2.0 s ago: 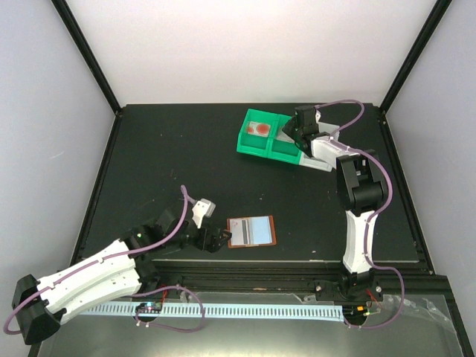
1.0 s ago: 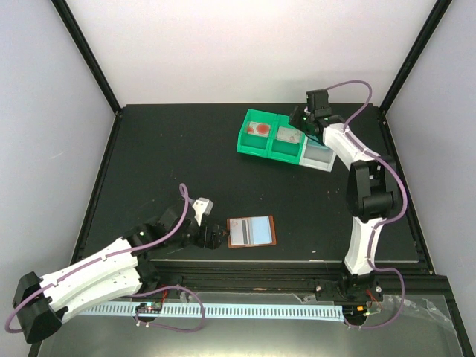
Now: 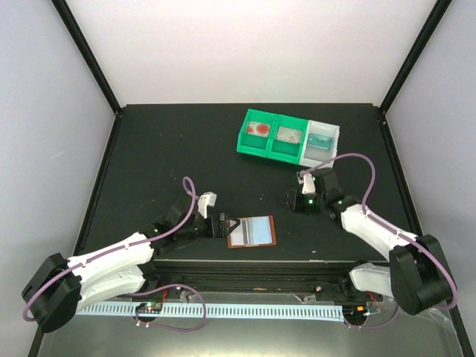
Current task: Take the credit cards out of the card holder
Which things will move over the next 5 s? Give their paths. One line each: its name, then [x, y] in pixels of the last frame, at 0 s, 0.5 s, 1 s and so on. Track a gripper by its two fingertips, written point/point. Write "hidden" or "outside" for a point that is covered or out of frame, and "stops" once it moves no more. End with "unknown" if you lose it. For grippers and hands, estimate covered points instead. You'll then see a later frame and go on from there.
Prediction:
brown leather card holder: [251, 231] [250, 232] [245, 233] [241, 234] [241, 234] [241, 234] [241, 234] [241, 234] [241, 234] [243, 234] [245, 234]
robot's left gripper: [221, 222]/[239, 221] [224, 222]/[241, 220] [223, 224]/[240, 222] [219, 227]/[237, 226] [219, 225]/[237, 225] [217, 226]/[236, 225] [218, 227]/[236, 225] [220, 228]/[236, 226] [231, 224]/[241, 223] [242, 226]/[252, 225] [241, 225]/[251, 224]
robot's right gripper: [278, 200]/[286, 202] [266, 233]/[271, 233] [260, 236]/[262, 236] [259, 236]/[260, 235] [259, 236]/[260, 236] [260, 236]/[260, 236] [260, 236]/[260, 236] [260, 236]/[260, 236] [260, 236]/[260, 236] [260, 235]/[263, 235] [266, 227]/[272, 227]

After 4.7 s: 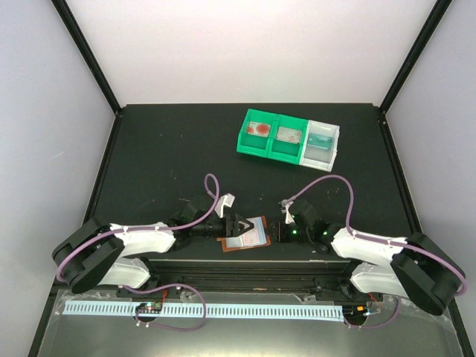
pale pink patterned credit card: [251, 234] [251, 234] [250, 233] [250, 233] [250, 233] [250, 233] [249, 231] [243, 232] [237, 229] [242, 233] [245, 242]
robot's left gripper: [244, 227]/[253, 226] [236, 226]/[245, 225] [234, 231]/[242, 229] [239, 232]/[245, 230] [241, 230]/[245, 229] [242, 231]/[243, 231] [242, 228]/[242, 228] [236, 229]/[236, 229] [230, 224]/[231, 224] [234, 224]/[234, 224] [238, 238]/[238, 239]
robot's right gripper: [265, 230]/[271, 230] [264, 224]/[268, 224] [259, 228]/[263, 228] [262, 229]/[263, 229] [262, 229]/[263, 229] [262, 230]/[263, 230] [265, 231]/[265, 231] [269, 231]/[270, 231] [263, 220]/[266, 219] [263, 222]/[266, 218] [256, 237]/[260, 230]

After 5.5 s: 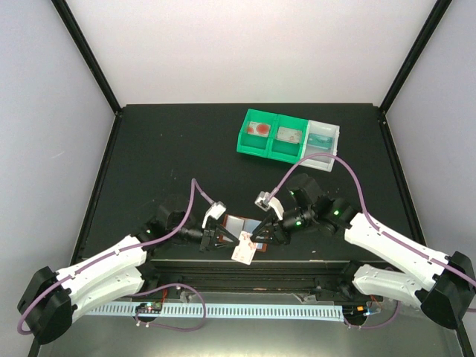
pale pink patterned credit card: [245, 248] [245, 250] [246, 246] [266, 204] [287, 158] [295, 142] [287, 135] stops
robot's left gripper: [238, 242]/[238, 242] [238, 243]/[238, 243] [233, 232]/[238, 243] [214, 219]/[231, 227] [208, 224]/[230, 228] [213, 222]/[233, 227] [214, 221]/[232, 228] [212, 223]/[231, 230] [210, 223]/[229, 230] [208, 224]/[226, 230] [204, 218]/[225, 223]
robot's right gripper: [251, 239]/[253, 235] [250, 239]/[251, 239] [251, 237]/[251, 237] [268, 203]/[268, 203] [293, 153]/[293, 153] [301, 134]/[301, 134] [295, 128]/[295, 128] [291, 124]/[291, 124] [291, 123]/[292, 124] [291, 117]/[298, 123] [297, 106]/[313, 114]

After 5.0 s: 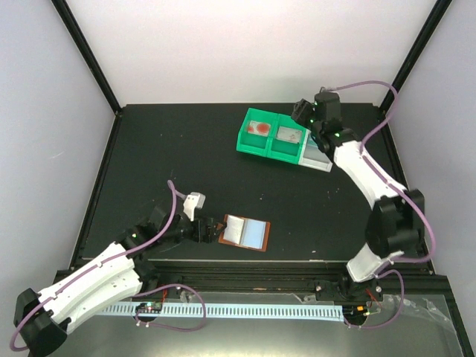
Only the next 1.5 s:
robot's left gripper: [206, 220]/[226, 224] [191, 200]/[215, 204] [185, 195]/[209, 198] [184, 199]/[206, 202]
robot's right gripper: [297, 105]/[312, 113] [292, 151]/[315, 154] [296, 180]/[318, 176] [293, 194]/[313, 191]

